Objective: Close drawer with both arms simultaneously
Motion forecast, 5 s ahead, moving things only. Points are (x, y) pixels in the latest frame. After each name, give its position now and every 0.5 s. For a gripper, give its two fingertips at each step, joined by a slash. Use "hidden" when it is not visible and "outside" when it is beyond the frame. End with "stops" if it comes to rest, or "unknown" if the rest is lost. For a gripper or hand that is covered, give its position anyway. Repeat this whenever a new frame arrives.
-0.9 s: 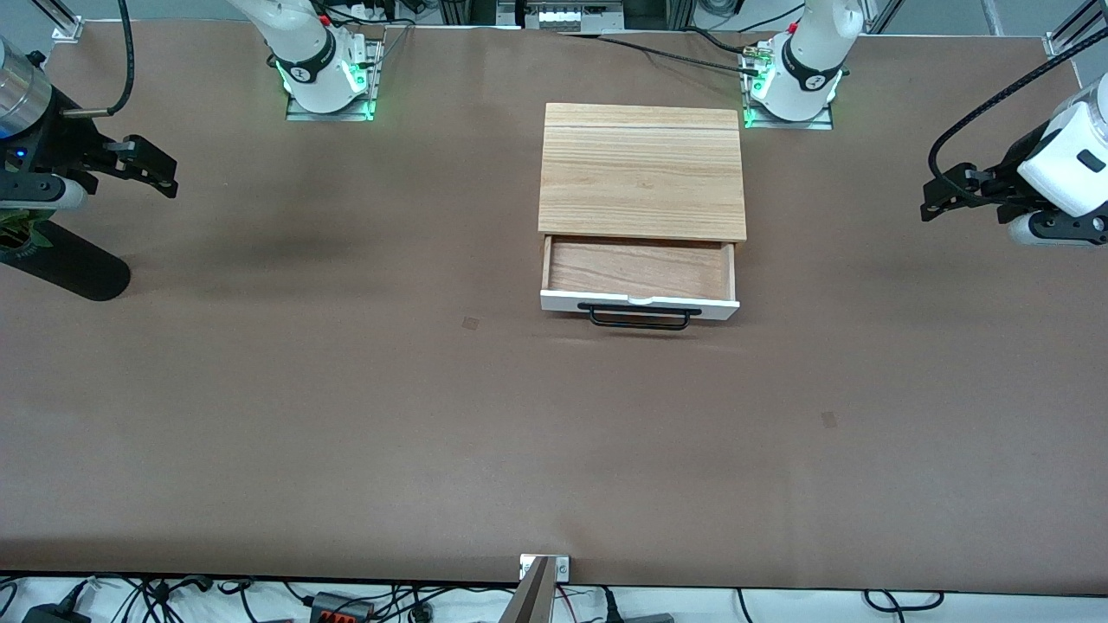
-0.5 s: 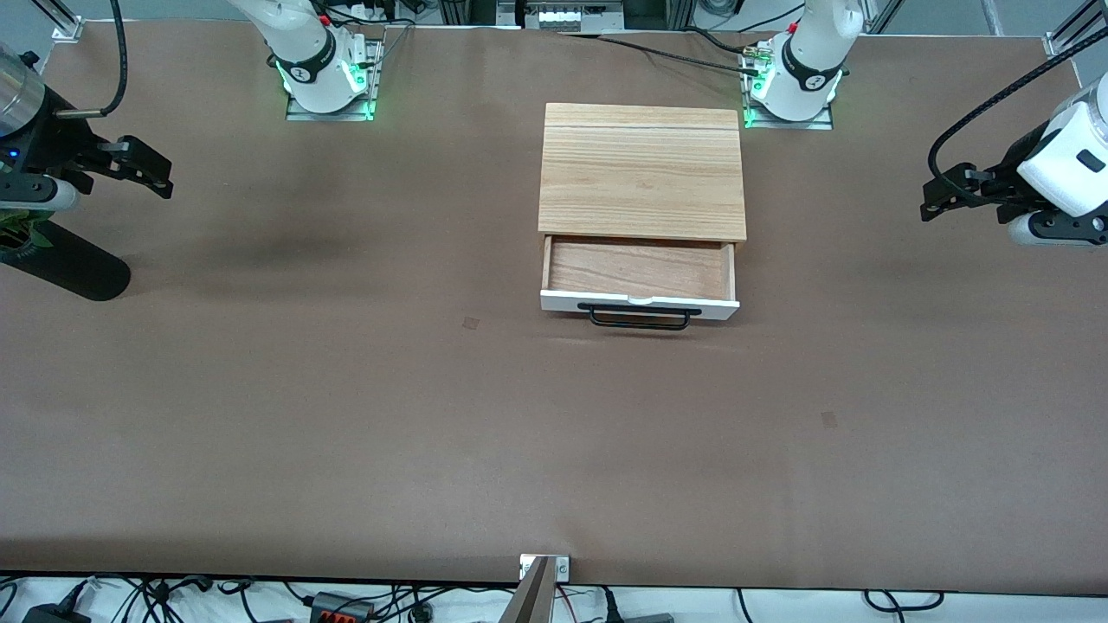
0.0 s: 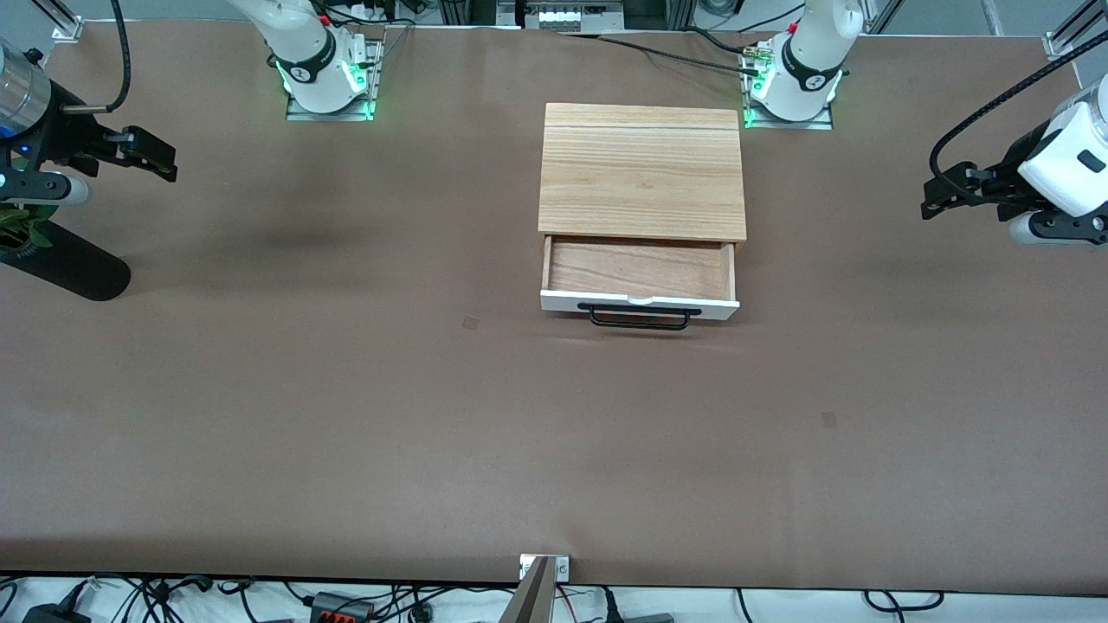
robot's left gripper: (924, 213)/(994, 216) (915, 217)/(984, 220) (871, 259)/(935, 264) (786, 311)/(841, 318) (716, 365)/(768, 374) (679, 367)/(726, 374) (664, 342)/(708, 348) (664, 332)/(708, 338) (662, 329)/(706, 335) (661, 316)/(705, 323) (657, 299)/(699, 304)
robot's right gripper: (100, 171)/(171, 176) (87, 165)/(158, 171) (95, 205)/(163, 208) (211, 267)/(270, 262) (422, 329)/(471, 320) (471, 343)/(516, 339) (517, 336)/(558, 337) (531, 324)/(573, 324) (545, 310)/(587, 308) (542, 295)/(584, 293) (540, 275)/(582, 272)

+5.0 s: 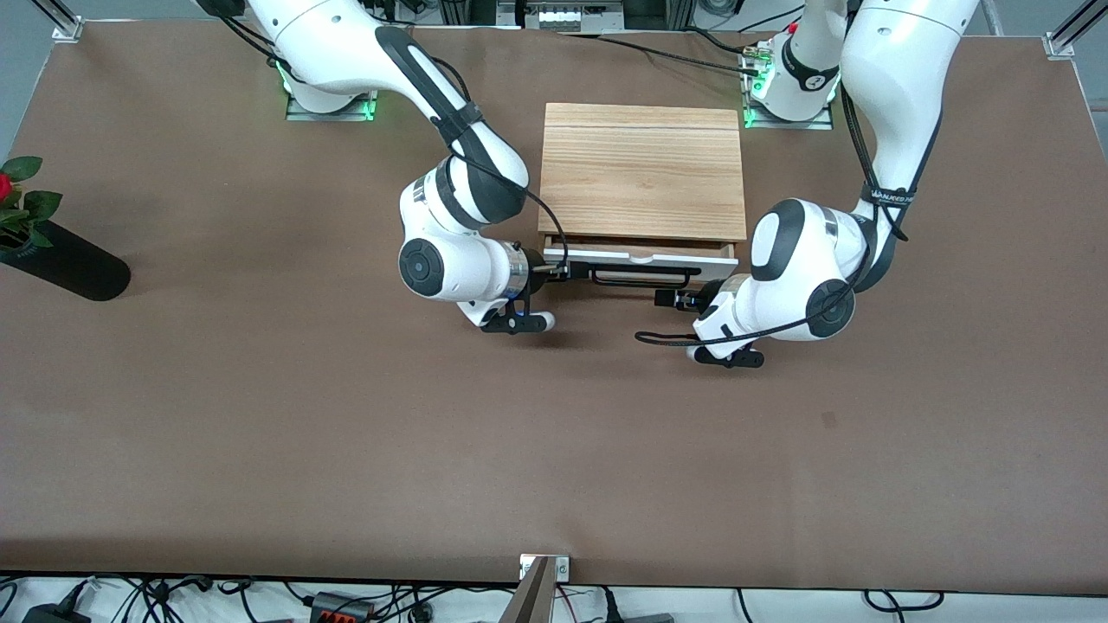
robot's left gripper: (657, 299)/(699, 304) (663, 279)/(704, 284) (665, 272)/(706, 277) (665, 272)/(707, 277) (678, 271)/(720, 274) (690, 275)/(733, 279) (791, 308)/(848, 315) (893, 277)/(963, 278) (924, 245)/(996, 242) (909, 223)/(980, 221) (913, 228)/(984, 226)
robot's right gripper: (540, 275)/(582, 272) (541, 259)/(584, 255) (538, 253)/(581, 248) (531, 263)/(575, 257) (477, 297)/(525, 292) (425, 309)/(475, 306) (355, 311)/(413, 309) (215, 311)/(277, 323) (126, 290)/(188, 314) (49, 257)/(110, 290) (69, 239)/(132, 261)

